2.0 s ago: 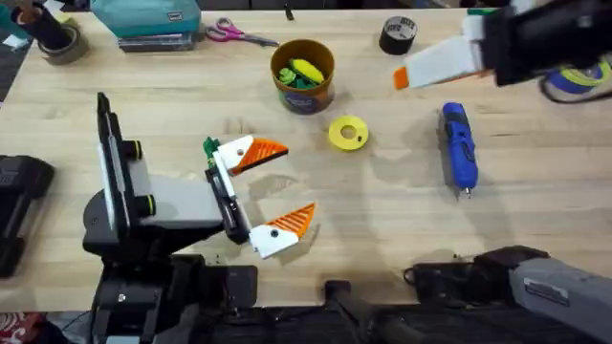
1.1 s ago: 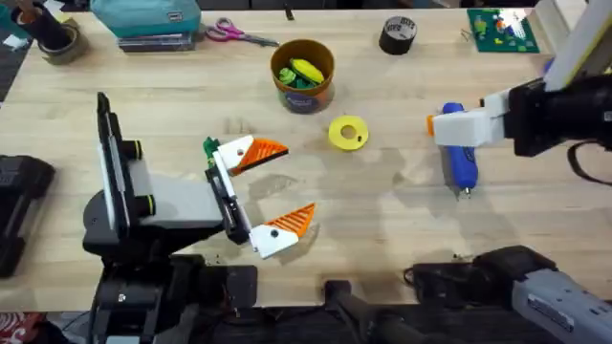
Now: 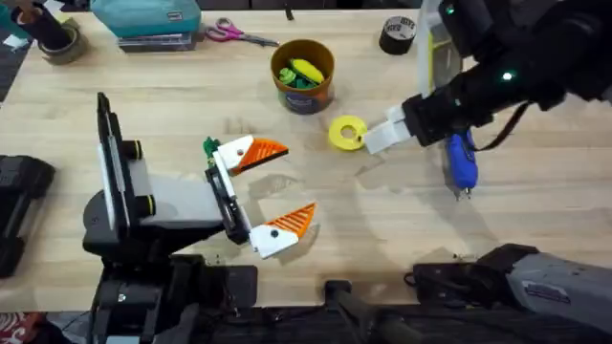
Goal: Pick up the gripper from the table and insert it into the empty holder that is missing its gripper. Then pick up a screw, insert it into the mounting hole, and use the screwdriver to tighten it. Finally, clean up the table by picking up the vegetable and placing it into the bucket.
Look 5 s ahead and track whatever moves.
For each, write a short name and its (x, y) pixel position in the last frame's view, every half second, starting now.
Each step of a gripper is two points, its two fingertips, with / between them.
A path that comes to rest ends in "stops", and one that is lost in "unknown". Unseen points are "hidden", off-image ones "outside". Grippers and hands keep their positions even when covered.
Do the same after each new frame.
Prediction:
right gripper: (366, 144)/(404, 129) (356, 142)/(387, 128) (346, 142)/(372, 129) (344, 143)/(369, 129) (342, 143)/(366, 130) (343, 143)/(365, 131) (346, 142)/(364, 132) (350, 141)/(362, 134) (353, 140)/(361, 135) stops

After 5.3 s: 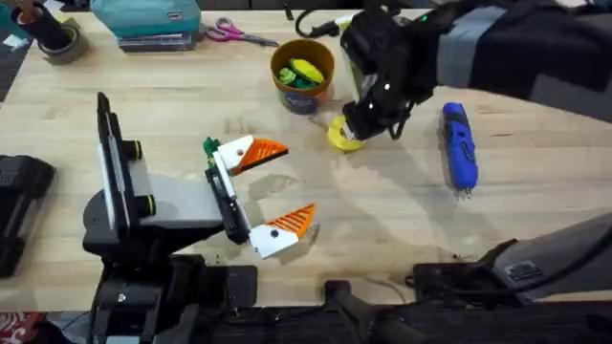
small black screw: hidden (369, 97) (377, 67) hidden hidden hidden hidden hidden hidden hidden hidden
right gripper: (355, 136)/(360, 133) (366, 97)/(372, 95) (374, 66)/(381, 64) (351, 72)/(358, 70) (329, 78)/(335, 77) (299, 95)/(304, 92) (267, 123)/(272, 120) (252, 141)/(256, 138) (246, 147)/(249, 144) stops

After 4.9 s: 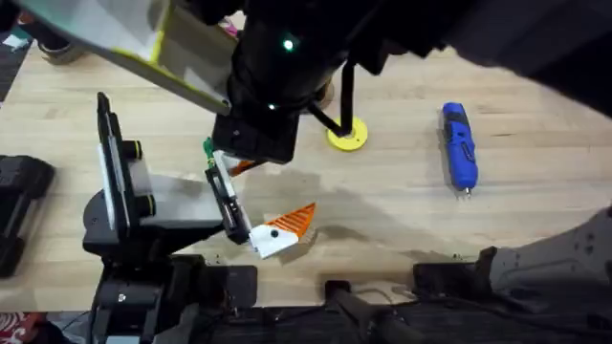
right gripper: (244, 148)/(247, 144) (242, 152)/(245, 148) (239, 152)/(242, 148) (239, 153)/(242, 149) (239, 153)/(242, 149) (239, 154)/(242, 150) (239, 154)/(242, 150) (239, 154)/(242, 150) (239, 158)/(243, 146) (239, 170)/(246, 137) (239, 182)/(249, 127)

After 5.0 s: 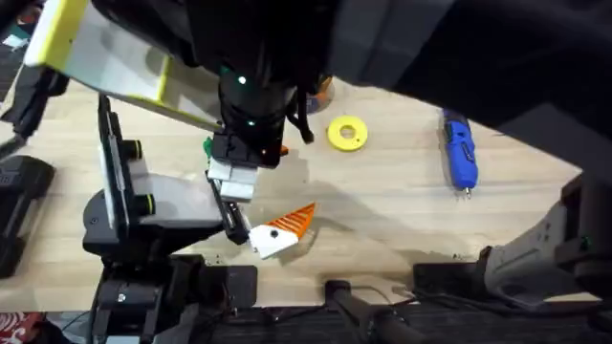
small black screw: hidden hidden hidden (240, 152) (240, 152) (240, 152) (241, 154) (245, 163) (249, 173) (251, 179) (251, 179)
left gripper: (288, 150)/(315, 203) (288, 150)/(315, 203) (288, 150)/(315, 203) (288, 150)/(315, 203) (288, 150)/(315, 203) (288, 150)/(315, 203) (289, 152)/(314, 201) (294, 160)/(309, 191) (298, 168)/(305, 182) (301, 173)/(302, 176) (301, 173)/(302, 176)
right gripper: (239, 182)/(249, 127) (246, 169)/(263, 112) (258, 149)/(288, 88) (278, 149)/(313, 83) (318, 160)/(343, 95) (340, 168)/(359, 102) (348, 164)/(369, 102) (393, 139)/(430, 97) (438, 114)/(490, 92) (458, 106)/(518, 98) (440, 125)/(494, 122)

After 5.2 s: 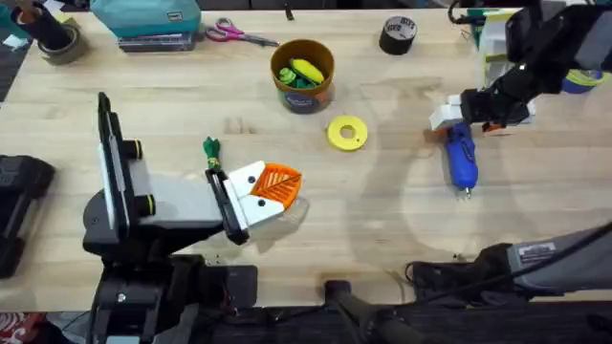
blue electric screwdriver: (460, 147) (459, 147) (458, 146) (459, 141) (471, 118) (484, 50) hidden hidden hidden (284, 5) (291, 33)
right gripper: (433, 133)/(485, 131) (436, 132)/(479, 130) (439, 132)/(473, 130) (443, 127)/(470, 124) (455, 101)/(482, 99) (469, 26)/(498, 25) outside outside outside outside outside

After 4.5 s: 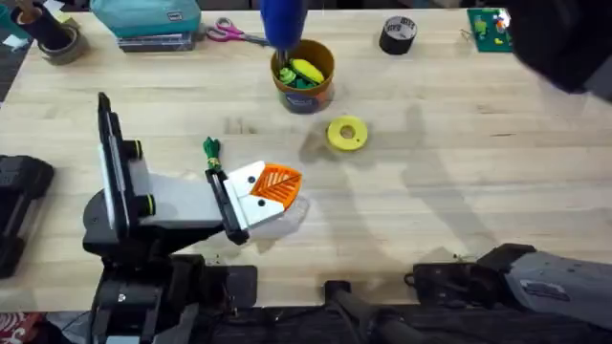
blue electric screwdriver: (284, 5) (291, 33) (271, 48) (249, 55) (232, 63) (229, 62) (215, 63) (208, 63) (203, 67) (198, 74) (199, 80)
right gripper: outside outside (244, 0)/(255, 0) (208, 11)/(222, 0) (185, 13)/(207, 0) (194, 38)/(213, 2) (184, 56)/(202, 10) (181, 65)/(197, 19) (179, 74)/(193, 28) (176, 85)/(188, 40) (180, 92)/(191, 48)

